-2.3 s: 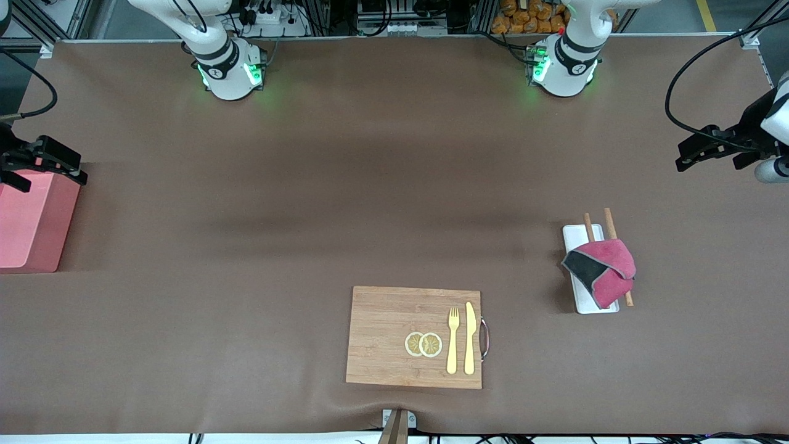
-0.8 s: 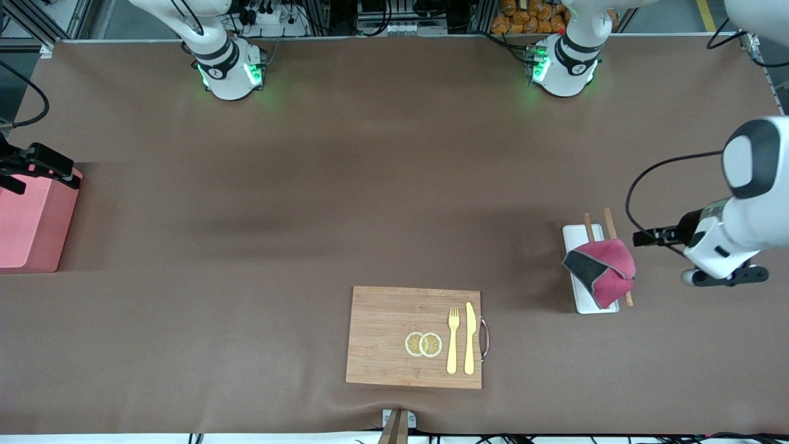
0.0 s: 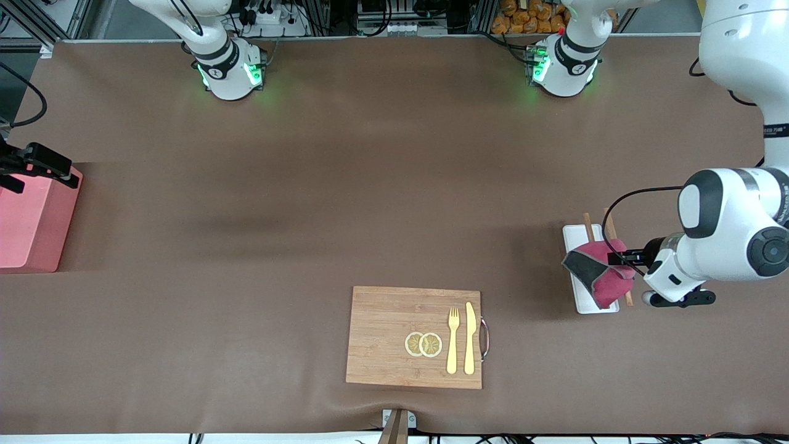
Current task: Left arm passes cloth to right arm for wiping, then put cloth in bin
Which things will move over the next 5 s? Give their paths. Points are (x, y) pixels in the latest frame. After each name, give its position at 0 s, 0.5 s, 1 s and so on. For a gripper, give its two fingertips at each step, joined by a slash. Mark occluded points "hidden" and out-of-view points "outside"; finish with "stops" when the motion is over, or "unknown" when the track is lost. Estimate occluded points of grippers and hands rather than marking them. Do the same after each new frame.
pink and grey cloth: (602, 270) (602, 270) (602, 270) (602, 270) (602, 270) (600, 268) (561, 252) (472, 235) (384, 219) (312, 206) (293, 207)
robot's left gripper: (611, 259)/(642, 257) (610, 260)/(636, 259) (612, 261)/(629, 260) (616, 261)/(625, 261) (621, 263)/(623, 263) (614, 261)/(616, 261) (573, 242)/(575, 242) (488, 220)/(490, 220) (380, 206)/(382, 205) (309, 190)/(311, 189) (286, 191)/(288, 190)
robot's right gripper: (24, 188)/(75, 184) (26, 189)/(76, 184) (20, 188)/(71, 184) (21, 189)/(71, 185) (28, 193)/(77, 189) (33, 195)/(81, 191) (36, 195)/(84, 192) (113, 168)/(147, 182) (200, 154)/(224, 184) (234, 176)/(252, 210) (260, 180)/(277, 213)

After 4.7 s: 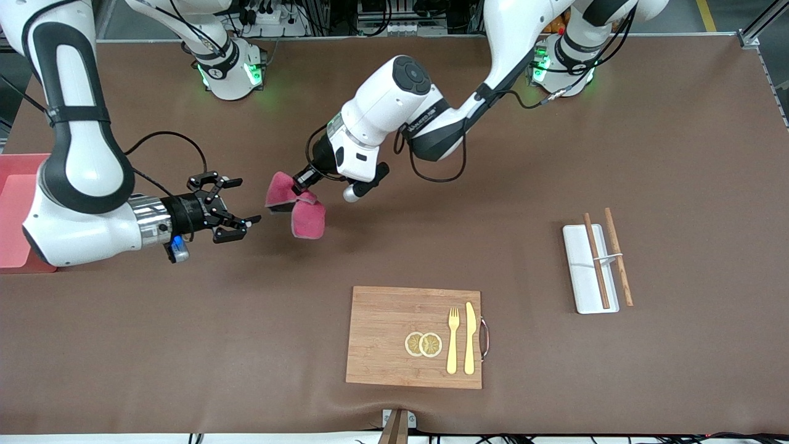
pink and grey cloth: (297, 206) (290, 207) (288, 206) (312, 216) (334, 230) (291, 246) (223, 253) (155, 261) (171, 258) (221, 247) (241, 238)
robot's left gripper: (294, 190)/(295, 189) (287, 193)/(289, 192) (286, 202)/(294, 194) (323, 220)/(344, 193) (404, 223)/(430, 196) (520, 219)/(558, 202) (581, 213)/(622, 199) (627, 199)/(678, 192) (662, 192)/(714, 187) (670, 178)/(722, 172) (675, 179)/(727, 172)
robot's right gripper: (244, 182)/(261, 216) (270, 181)/(284, 207) (284, 193)/(285, 194) (311, 204)/(311, 204) (342, 216)/(342, 217) (262, 242)/(263, 243) (139, 258)/(140, 258) (83, 266)/(84, 266) (164, 263)/(165, 263) (257, 242)/(258, 242) (311, 222)/(312, 222)

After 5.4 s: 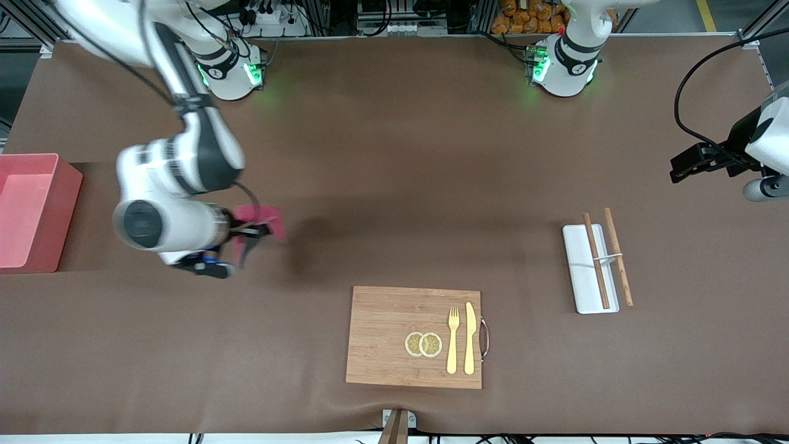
pink and grey cloth: (256, 231) (137, 226) (31, 219) (3, 225) (13, 227) (16, 227) (16, 227) (16, 227) hidden hidden (16, 227)
robot's left gripper: (674, 179)/(726, 173) (667, 179)/(719, 174) (662, 181)/(711, 177) (661, 183)/(711, 178) (661, 183)/(710, 178) stops
robot's right gripper: (244, 226)/(245, 227) (123, 225)/(124, 225) outside outside outside outside/(1, 210) outside/(1, 221) (22, 243)/(62, 229) (75, 247)/(114, 239) (69, 232)/(109, 233) (42, 176)/(86, 179)

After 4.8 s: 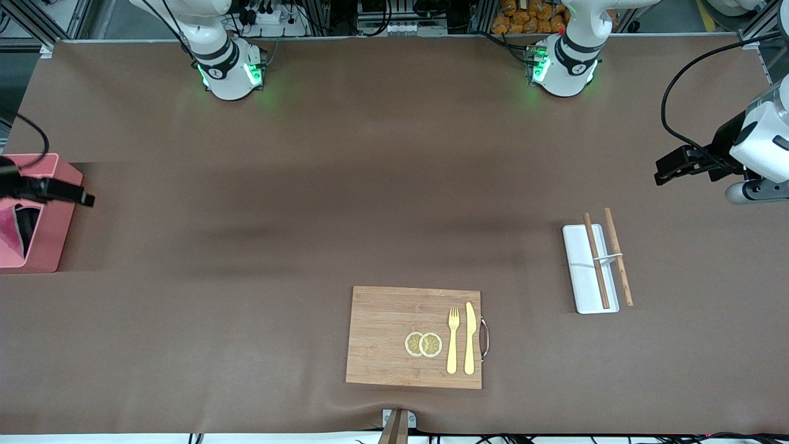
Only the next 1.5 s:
robot's left gripper: (658, 181)/(708, 177) (656, 170)/(706, 166) (661, 155)/(712, 150) (661, 151)/(713, 147)
robot's right gripper: (49, 200)/(92, 202) (49, 160)/(92, 163) (36, 169)/(81, 171) (27, 175)/(75, 177)

